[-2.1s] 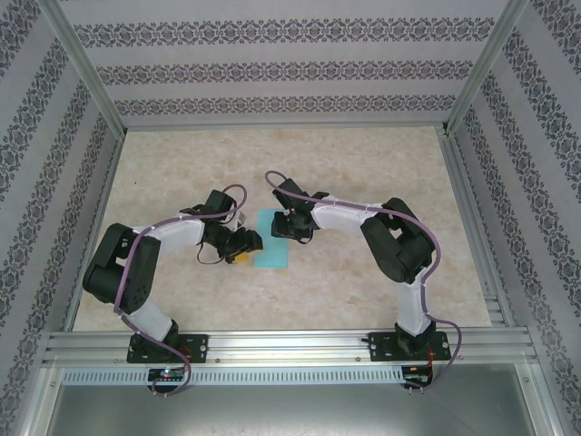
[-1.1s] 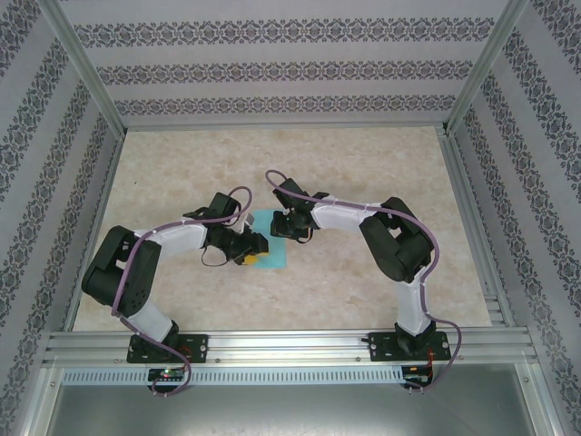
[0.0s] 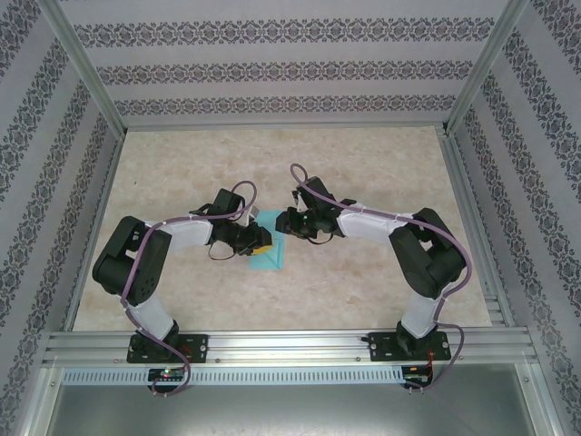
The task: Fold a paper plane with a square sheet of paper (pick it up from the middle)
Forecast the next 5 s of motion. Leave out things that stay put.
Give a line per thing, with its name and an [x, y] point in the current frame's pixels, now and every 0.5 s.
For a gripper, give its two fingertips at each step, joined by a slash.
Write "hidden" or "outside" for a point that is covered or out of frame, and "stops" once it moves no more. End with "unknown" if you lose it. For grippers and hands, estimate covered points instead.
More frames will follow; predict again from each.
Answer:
robot's right gripper: [276, 229]/[284, 232] [274, 239]/[280, 241] [276, 241]/[278, 242] [278, 241]/[279, 242] [279, 241]/[280, 241] [279, 240]/[280, 241] [279, 240]/[280, 241] [279, 240]/[281, 241] [280, 234]/[282, 234] [281, 241]/[282, 241] [282, 241]/[283, 241]

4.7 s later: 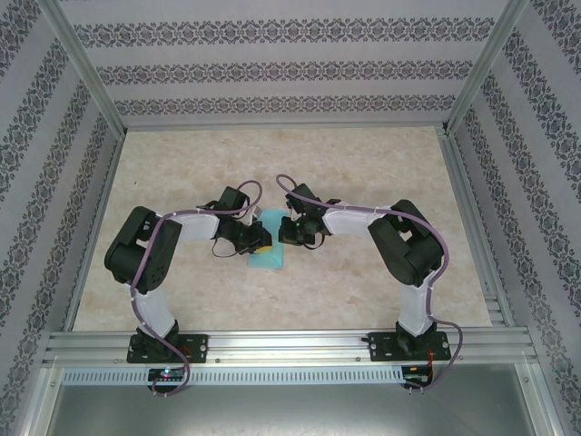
robot's left gripper: [270, 248]/[272, 247] [266, 242]/[269, 240] [259, 242]/[262, 241] [248, 237]/[251, 235] [265, 245]/[266, 244] stops
robot's right gripper: [281, 241]/[283, 241] [282, 241]/[283, 241] [283, 242]/[284, 242] [283, 242]/[284, 242] [283, 242]/[284, 242] [283, 241]/[285, 241] [273, 258]/[274, 258] [273, 263]/[275, 263] [275, 265]/[276, 265] [283, 271]/[284, 271] [274, 258]/[275, 258]

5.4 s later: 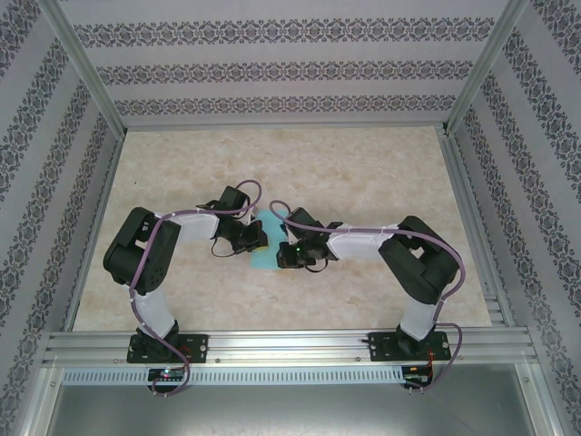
robot's left gripper: [266, 247]/[267, 247] [266, 247]/[267, 247] [266, 247]/[267, 247] [268, 249]/[269, 249] [274, 259]/[274, 258] [275, 259]/[276, 259] [274, 258]/[274, 258] [263, 243]/[264, 243] [251, 232]/[252, 232] [250, 224]/[251, 224] [256, 247]/[261, 244]
robot's right gripper: [280, 265]/[281, 265] [278, 261]/[279, 261] [278, 265]/[279, 265] [279, 265]/[279, 265] [279, 265]/[279, 265] [281, 265]/[281, 265] [282, 266]/[282, 266] [282, 265]/[282, 265] [281, 265]/[282, 265] [276, 250]/[286, 251] [280, 236]/[291, 238]

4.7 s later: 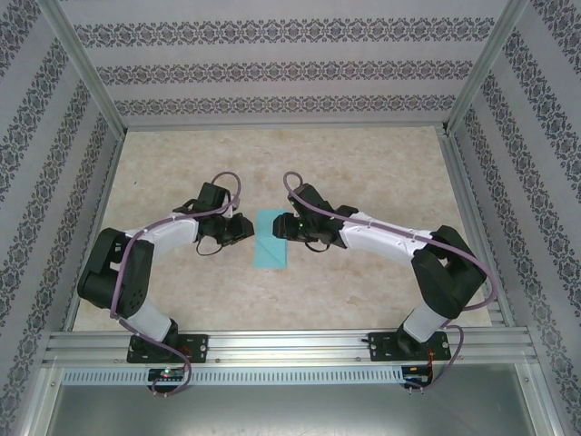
light blue paper sheet: [271, 239] [271, 239] [271, 239] [271, 240] [271, 239] [270, 232] [247, 217] [241, 215] [247, 218] [255, 222] [263, 225]
robot's left gripper: [249, 236]/[253, 234] [259, 248]/[264, 245] [261, 248]/[267, 245] [263, 249]/[269, 245] [267, 245]/[271, 242] [267, 239]/[267, 239] [253, 210]/[253, 210] [247, 216]/[248, 216] [263, 233]/[264, 234] [272, 238]/[282, 243] [273, 219]/[289, 219]
robot's right gripper: [276, 231]/[288, 232] [281, 238]/[290, 240] [281, 237]/[282, 237] [284, 239]/[285, 240] [284, 239]/[285, 239] [287, 218]/[306, 224] [319, 220]/[348, 230] [347, 222]/[374, 238] [356, 226]/[383, 243] [358, 228]/[386, 246] [346, 221]/[371, 235]

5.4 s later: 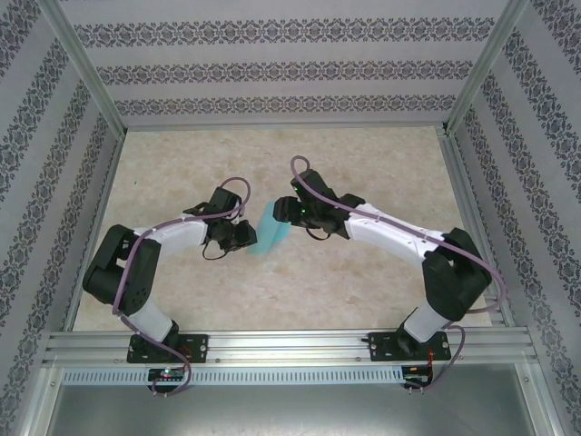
light blue paper sheet: [270, 228] [272, 232] [275, 236] [276, 237] [277, 237] [279, 239] [279, 240] [279, 241] [279, 241] stops
robot's left gripper: [250, 243]/[254, 241] [259, 249]/[260, 248] [259, 248]/[260, 248] [260, 257]/[260, 257] [259, 257]/[260, 257] [260, 257]/[260, 257] [263, 251]/[266, 249] [269, 244]/[271, 243] stops
robot's right gripper: [278, 212]/[294, 216] [272, 216]/[279, 218] [264, 240]/[264, 240] [264, 246]/[264, 246] [264, 250]/[264, 250] [294, 230]/[294, 230] [292, 238]/[302, 243] [284, 257]/[296, 264] [280, 261]/[290, 268] [280, 261]/[282, 263] [288, 271]/[288, 271]

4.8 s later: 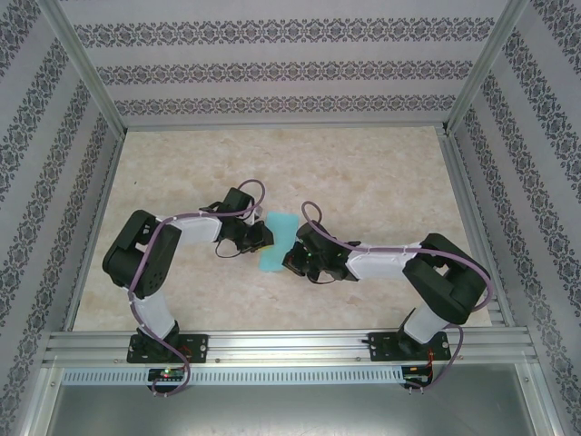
robot's left gripper: [270, 246]/[273, 244] [270, 247]/[273, 246] [270, 248]/[272, 247] [271, 247]/[273, 247] [271, 247]/[273, 246] [268, 245]/[270, 244] [269, 244]/[270, 244] [269, 244]/[270, 244] [269, 244]/[270, 244] [268, 244]/[270, 243] [253, 235]/[257, 233]
robot's right gripper: [284, 265]/[284, 265] [292, 272]/[292, 272] [285, 264]/[286, 264] [278, 259]/[278, 259] [277, 258]/[277, 258] [276, 257]/[276, 257] [275, 257]/[275, 257] [276, 258]/[276, 258] [275, 258]/[275, 258] [272, 257]/[276, 259] [267, 254]/[276, 259]

